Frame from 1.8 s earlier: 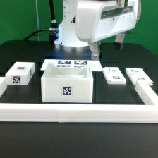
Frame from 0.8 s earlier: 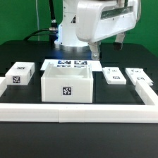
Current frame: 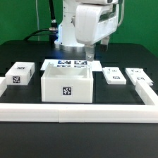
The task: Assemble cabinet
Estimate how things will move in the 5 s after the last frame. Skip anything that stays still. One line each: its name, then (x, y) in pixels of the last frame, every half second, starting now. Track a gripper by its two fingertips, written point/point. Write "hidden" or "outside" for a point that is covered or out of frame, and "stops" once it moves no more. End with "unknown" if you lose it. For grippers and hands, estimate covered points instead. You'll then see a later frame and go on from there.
white open cabinet body: (67, 83) (67, 83) (67, 83) (67, 83) (67, 83) (67, 83) (67, 83) (67, 83) (66, 82) (71, 83) (81, 84)
gripper: (91, 60)/(102, 52) (90, 64)/(93, 57) (91, 65)/(91, 59) (84, 64)/(85, 57) (83, 65)/(84, 57) (76, 71)/(78, 62) (78, 77)/(79, 67) (78, 74)/(79, 70) (78, 72)/(78, 72) (80, 72)/(80, 72) (99, 75)/(98, 74)

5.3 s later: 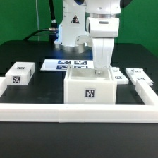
white open cabinet body: (90, 85) (92, 86) (107, 89) (117, 91) (120, 91) stops
gripper: (99, 75)/(99, 74) (102, 76)/(102, 75) (114, 79)/(113, 78) (124, 80)/(123, 80) (124, 80)/(123, 79) (126, 85)/(121, 75) (126, 82)/(121, 72) (129, 70)/(123, 62) (128, 71)/(123, 63) (134, 69)/(129, 61) (133, 69)/(128, 61)

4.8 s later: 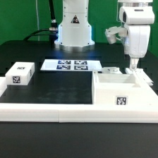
white cabinet door panel: (139, 76) (139, 76) (139, 76) (139, 76) (139, 76) (138, 75) (137, 72) (131, 64) (126, 62) (125, 62) (125, 63)
gripper: (133, 69)/(128, 61) (136, 68)/(132, 60) (139, 68)/(136, 61) (139, 74)/(136, 66) (138, 73)/(136, 68) (136, 72)/(135, 71) (135, 72)/(135, 71) (129, 61)/(129, 60) (123, 58)/(123, 57) (121, 60)/(120, 60) (120, 61)/(120, 60)

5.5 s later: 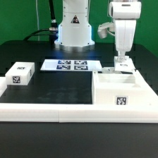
white open cabinet body: (120, 91) (120, 91) (120, 91) (119, 92) (119, 92) (118, 92) stops
white cabinet door panel: (124, 64) (124, 65) (125, 65) (124, 65) (124, 66) (123, 67) (124, 70) (124, 72) (124, 73) (125, 75) (127, 78)
gripper: (121, 60)/(121, 60) (121, 61)/(121, 61) (122, 61)/(122, 61) (121, 62)/(121, 61) (121, 62)/(121, 61) (120, 63)/(120, 62) (121, 67)/(121, 66) (121, 67)/(121, 66) (120, 70)/(120, 69) (121, 70)/(120, 70) (122, 73)/(122, 72)

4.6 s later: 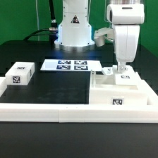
white cabinet door panel: (125, 75) (127, 79) (128, 81) (129, 82) stops
gripper: (121, 71)/(121, 70) (123, 74)/(122, 73) (123, 76)/(122, 76) (124, 78)/(124, 77) (125, 78)/(125, 77) (126, 83)/(124, 73) (125, 76)/(123, 66) (119, 61)/(117, 53) (119, 62)/(117, 54) (123, 62)/(118, 54) (122, 63)/(118, 55)

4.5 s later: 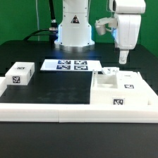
white cabinet door panel: (116, 76) (116, 76) (116, 76) (116, 76) (116, 76) (114, 75) (114, 74) (111, 71) (103, 66) stops
gripper: (123, 62)/(118, 54) (122, 63)/(118, 55) (120, 65)/(115, 58) (117, 72)/(113, 63) (116, 75)/(112, 66) (115, 73)/(113, 70) (115, 72)/(114, 71) (111, 67)/(110, 66) (102, 64)/(102, 63) stops

